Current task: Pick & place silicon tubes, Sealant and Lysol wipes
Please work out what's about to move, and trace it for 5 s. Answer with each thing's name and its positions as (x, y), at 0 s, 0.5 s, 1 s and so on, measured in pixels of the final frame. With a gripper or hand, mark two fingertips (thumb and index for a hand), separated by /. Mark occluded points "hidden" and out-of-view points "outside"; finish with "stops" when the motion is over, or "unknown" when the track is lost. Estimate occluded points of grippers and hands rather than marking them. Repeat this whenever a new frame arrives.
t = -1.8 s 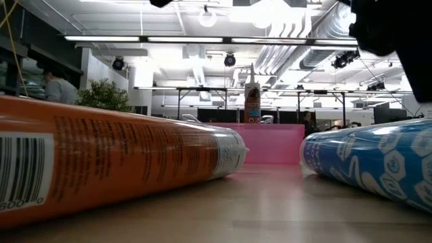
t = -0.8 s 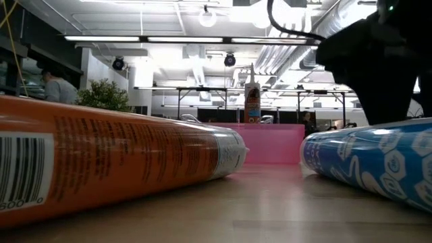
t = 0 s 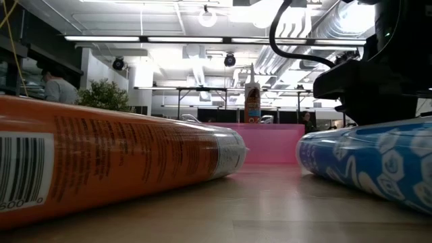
orange sealant tube: hidden hidden hidden hidden hidden (378, 73) (335, 68) (280, 62) (246, 57) (247, 52) (248, 44)
blue and white silicone tube: (373, 161) (374, 161) (377, 160) (378, 159) (375, 160) (370, 161) (373, 160) (378, 159) (382, 158) (381, 158) (378, 159)
robot's left gripper: outside outside outside outside outside outside outside (239, 6)/outside (249, 19)/outside (247, 34)/outside (247, 47)/(270, 6)
robot's right gripper: (402, 193)/outside (402, 193)/outside (415, 195)/outside (413, 187)/outside (390, 152)/(424, 156) (332, 84)/(355, 95) (266, 43)/(279, 51) (237, 40)/(248, 43) (227, 42)/(235, 46) (228, 40)/(235, 45) (231, 21)/(236, 28)

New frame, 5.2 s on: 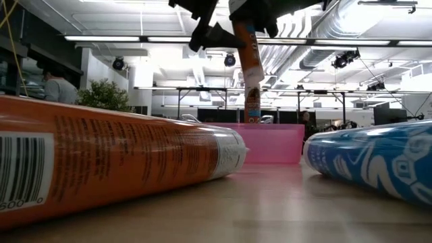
orange sealant tube: (247, 40) (250, 32) (259, 30) (260, 26) (258, 23) (255, 20) (253, 17) (254, 18) stops
robot's left gripper: (248, 45)/(270, 7) (248, 46)/(271, 4) (238, 48)/(264, 18) (236, 50)/(261, 27) (239, 49)/(262, 26) (248, 29)/outside (250, 12)/outside (253, 1)/outside outside outside outside
robot's right gripper: (230, 18)/(234, 26) (233, 6)/(236, 16) (240, 0)/(241, 11) outside/(241, 3) outside outside outside outside outside outside outside

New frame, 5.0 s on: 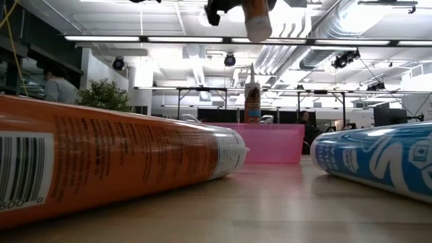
orange sealant tube: (257, 16) (263, 15) (264, 15) (251, 26) (237, 38) (223, 48) (221, 68) (225, 83) (228, 91) (230, 103) (232, 110)
hand on the left: outside outside outside outside outside outside outside outside (57, 44)/(98, 3) (49, 60)/(182, 1) (74, 66)/(216, 16)
robot's left gripper: outside outside outside outside (244, 32)/(251, 23) (229, 48)/(232, 42) (228, 69)/(230, 63) (231, 85)/(232, 80) (233, 91)/(234, 86) (237, 99)/(239, 95) (239, 100)/(241, 96)
robot's right gripper: outside outside outside outside outside outside/(302, 14) (296, 8)/(308, 20) (297, 10)/(310, 21) (298, 13)/(311, 24) stops

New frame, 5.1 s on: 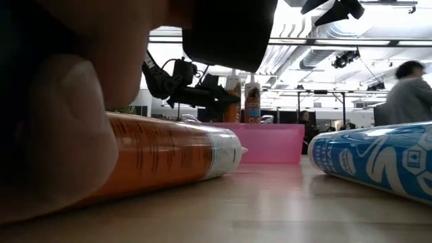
hand on the left: (81, 66)/(219, 20) (76, 71)/(216, 27) (77, 84)/(210, 46) (76, 84)/(209, 55) (73, 42)/(221, 32) (90, 57)/(228, 27) (126, 100)/(235, 24) (135, 111)/(235, 21) (141, 109)/(236, 7) (132, 49)/(209, 1) (148, 24)/(212, 0)
robot's left gripper: (239, 103)/(240, 98) (238, 103)/(240, 98) (236, 107)/(240, 99) (236, 107)/(240, 100) (238, 102)/(241, 95) (239, 101)/(242, 95) (241, 101)/(244, 96) (242, 100)/(245, 95) (242, 99)/(245, 94) (242, 93)/(243, 87) (242, 89)/(243, 85)

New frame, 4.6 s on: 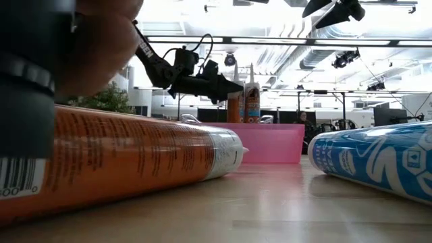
hand on the left: (130, 34)/(203, 0) (153, 21)/(214, 0) (176, 8)/(225, 0) outside outside outside outside outside outside outside outside
robot's left gripper: (242, 92)/(243, 87) (242, 90)/(243, 85) (241, 84)/(243, 80) (239, 75)/(242, 71) (235, 52)/(238, 47) (216, 2)/outside outside outside outside (208, 42)/(232, 5) (196, 106)/(225, 81)
robot's right gripper: (301, 17)/(314, 27) (301, 18)/(315, 29) (301, 18)/(314, 29) (301, 18)/(314, 29) (301, 17)/(313, 30) (300, 13)/(309, 28) (300, 10)/(306, 25) (301, 6)/(304, 23) (304, 5)/(304, 23) (306, 10)/(308, 27) (308, 11)/(309, 29)

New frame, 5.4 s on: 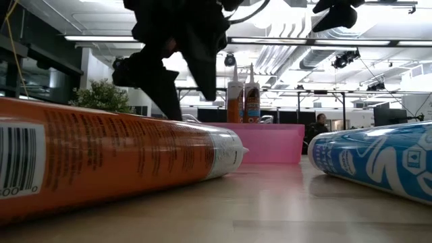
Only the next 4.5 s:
orange sealant tube: (116, 157) (116, 157) (114, 156) (125, 156) (136, 157) (146, 157) (148, 156) (150, 154) stops
blue and white silicone tube: (378, 159) (378, 159) (378, 159) (380, 159) (383, 158) (387, 158) (397, 157) (407, 156) (415, 155) (416, 155)
robot's left gripper: (179, 122)/(210, 101) (208, 111)/(240, 82) (207, 136)/(258, 95) (198, 148)/(240, 125) (200, 145)/(238, 116) (207, 143)/(252, 99) (212, 142)/(258, 98) (201, 145)/(240, 102) (212, 133)/(247, 65) (211, 149)/(257, 80)
robot's right gripper: (312, 14)/(312, 31) (313, 15)/(313, 32) (313, 15)/(314, 33) (313, 16)/(314, 33) (314, 17)/(315, 35) (330, 8)/(322, 31) (345, 5)/(321, 37) (384, 40)/(352, 70) (399, 78)/(386, 108) (411, 133)/(408, 139)

